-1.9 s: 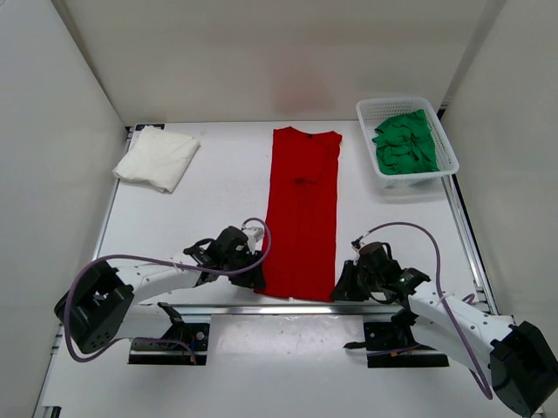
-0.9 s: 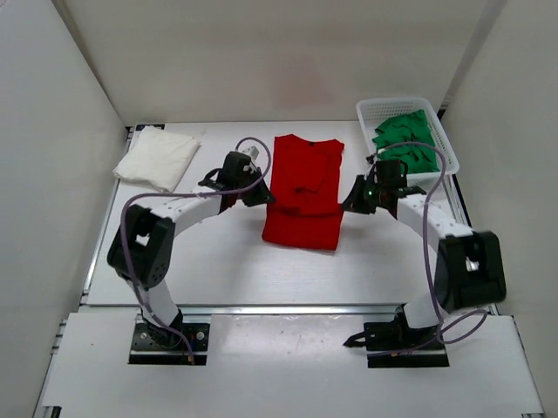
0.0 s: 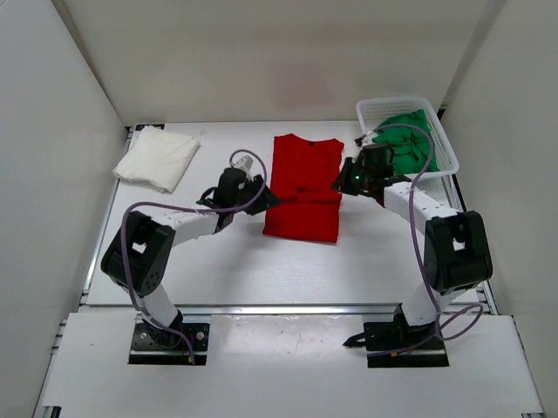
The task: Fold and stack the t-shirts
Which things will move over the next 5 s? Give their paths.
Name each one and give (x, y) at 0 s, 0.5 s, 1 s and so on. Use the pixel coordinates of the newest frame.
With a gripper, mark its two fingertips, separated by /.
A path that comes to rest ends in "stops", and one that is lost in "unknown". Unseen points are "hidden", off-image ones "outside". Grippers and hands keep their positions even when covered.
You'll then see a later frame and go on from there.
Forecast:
red t-shirt: (304, 190) (302, 191) (297, 194) (296, 196) (296, 196) (296, 198) (294, 211) (292, 223) (294, 203) (295, 193) (294, 194)
robot's left gripper: (273, 204)/(280, 201) (272, 234)/(278, 231) (270, 238)/(277, 236) (262, 237)/(269, 235) (252, 246)/(263, 243) (260, 245)/(265, 243) (262, 253)/(262, 253) (253, 266)/(253, 266) (258, 182)/(258, 182) (246, 172)/(253, 167) (269, 208)/(275, 206)
robot's right gripper: (330, 187)/(332, 187) (295, 213)/(297, 213) (293, 190)/(295, 190) (314, 198)/(316, 198) (322, 234)/(325, 235) (328, 243)/(336, 245) (327, 251)/(329, 251) (327, 270)/(329, 270) (331, 180)/(333, 180) (321, 156)/(328, 159) (324, 196)/(325, 196)

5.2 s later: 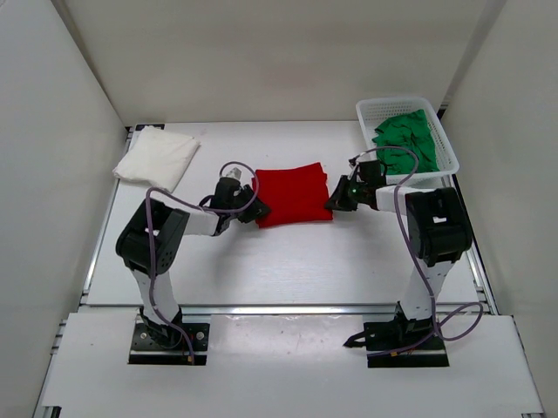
red t-shirt: (292, 195) (290, 201) (289, 201) (289, 201) (289, 201) (291, 194) (266, 159) (177, 152) (166, 151) stops
robot's left gripper: (265, 213)/(270, 210) (254, 209)/(262, 204) (254, 195)/(260, 190) (243, 194)/(252, 188) (240, 215)/(255, 206) (272, 198)/(272, 198) (247, 138)/(247, 137) (139, 176)/(143, 155) (156, 164)/(158, 161) (271, 202)/(272, 201) (275, 224)/(276, 224)
robot's right gripper: (324, 206)/(326, 207) (325, 201)/(326, 201) (304, 187)/(306, 188) (299, 179)/(307, 181) (298, 216)/(311, 217) (303, 218)/(316, 218) (313, 225)/(325, 227) (297, 235)/(309, 235) (313, 197)/(314, 197) (398, 143)/(402, 145) (395, 142)/(402, 145)

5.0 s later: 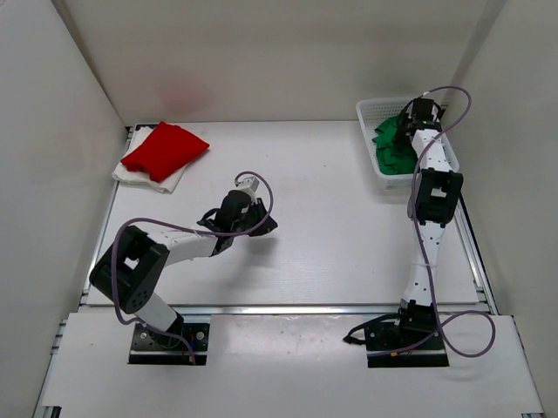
green t-shirt: (404, 144) (401, 141) (324, 110) (293, 198) (286, 222) (286, 222) (283, 222) (277, 220) (259, 209) (244, 206) (246, 209)
robot's left gripper: (275, 224)/(276, 224) (268, 217)/(269, 217) (225, 198)/(227, 197) (226, 210)/(231, 208) (223, 224)/(235, 217) (234, 216)/(237, 213) (221, 183)/(221, 183) (220, 172)/(220, 172) (182, 115)/(182, 115) (233, 118)/(234, 118) (216, 168)/(221, 165)
robot's right gripper: (395, 142)/(402, 145) (395, 111)/(398, 112) (337, 49)/(340, 48) (327, 165)/(331, 167) (302, 224)/(311, 223) (288, 275)/(304, 269) (332, 239)/(334, 239) (349, 253)/(351, 254) (348, 239)/(350, 239) (348, 238)/(349, 239) (343, 242)/(345, 243)

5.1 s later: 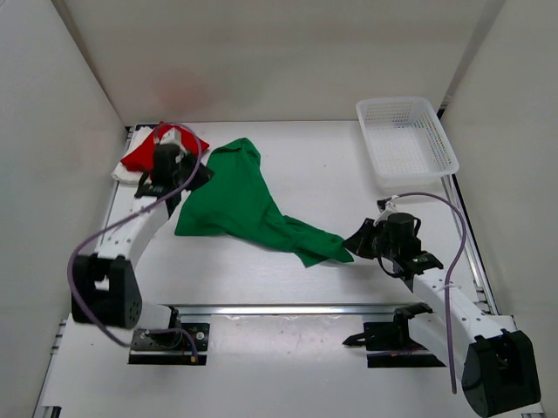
robot's left gripper: (210, 175)/(213, 173) (187, 234)/(187, 234) (218, 221)/(218, 221) (242, 190)/(244, 189) (246, 193)/(253, 193) (256, 179)/(263, 179) (254, 182)/(254, 182) (233, 182)/(234, 182) (170, 230)/(175, 226) (174, 237)/(180, 230) (179, 227)/(179, 227)
robot's right gripper: (342, 243)/(344, 244) (334, 250)/(336, 251) (334, 248)/(336, 249) (341, 200)/(366, 209) (341, 190)/(361, 193) (332, 184)/(351, 184) (337, 188)/(349, 188) (331, 195)/(334, 195) (328, 239)/(336, 239) (321, 242)/(329, 241) (334, 240)/(344, 241)

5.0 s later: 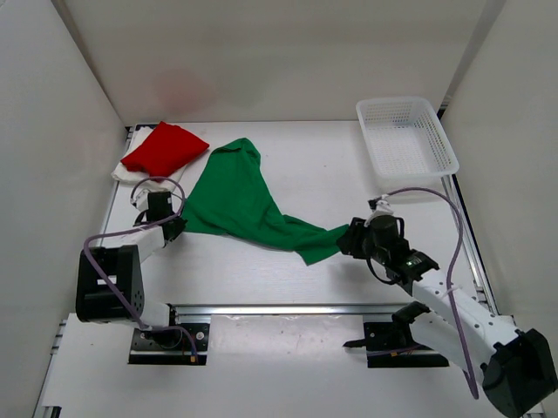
green t-shirt: (249, 208) (251, 207) (252, 207) (252, 207) (252, 208) (253, 209) (253, 210) (253, 210) (253, 210) (255, 203) (257, 195)
robot's left gripper: (180, 226)/(180, 226) (179, 208)/(179, 208) (186, 210)/(186, 210) (189, 211)/(189, 211) (191, 212)/(191, 212) (194, 208)/(194, 208) (193, 208)/(193, 208) (195, 209)/(195, 209) (195, 210)/(195, 210) (198, 211)/(198, 211) (167, 129)/(167, 129)
robot's right gripper: (338, 241)/(348, 242) (354, 250)/(365, 255) (349, 239)/(359, 243) (348, 236)/(353, 237) (348, 238)/(350, 239) (349, 256)/(351, 257) (350, 263)/(361, 267) (339, 266)/(349, 268) (339, 268)/(348, 269) (345, 266)/(348, 266) (388, 149)/(391, 150)

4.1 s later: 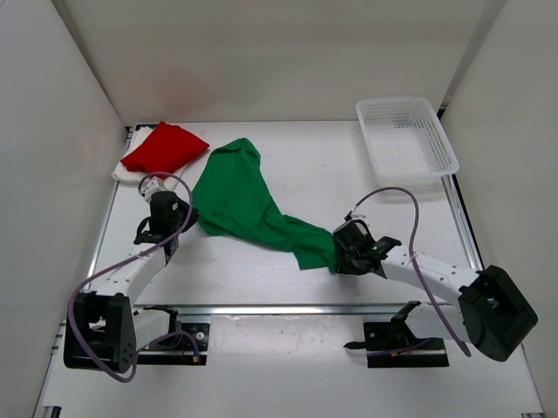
green t-shirt: (253, 210) (255, 202) (257, 194) (260, 186) (278, 102) (287, 68) (271, 157) (278, 183) (277, 181) stops
robot's left gripper: (196, 210)/(196, 210) (201, 211)/(201, 211) (148, 121)/(148, 121) (158, 122)/(158, 122) (183, 71)/(183, 71) (133, 54)/(133, 54) (173, 207)/(173, 207) (173, 233)/(173, 233) (187, 216)/(187, 216) (181, 193)/(181, 193) (178, 197)/(183, 189)
robot's right gripper: (339, 268)/(348, 269) (349, 264)/(352, 264) (397, 131)/(401, 132) (385, 87)/(388, 88) (370, 50)/(372, 50) (433, 13)/(436, 13) (366, 209)/(368, 210) (364, 258)/(366, 258) (365, 224)/(367, 225) (359, 174)/(361, 175) (349, 158)/(361, 163)

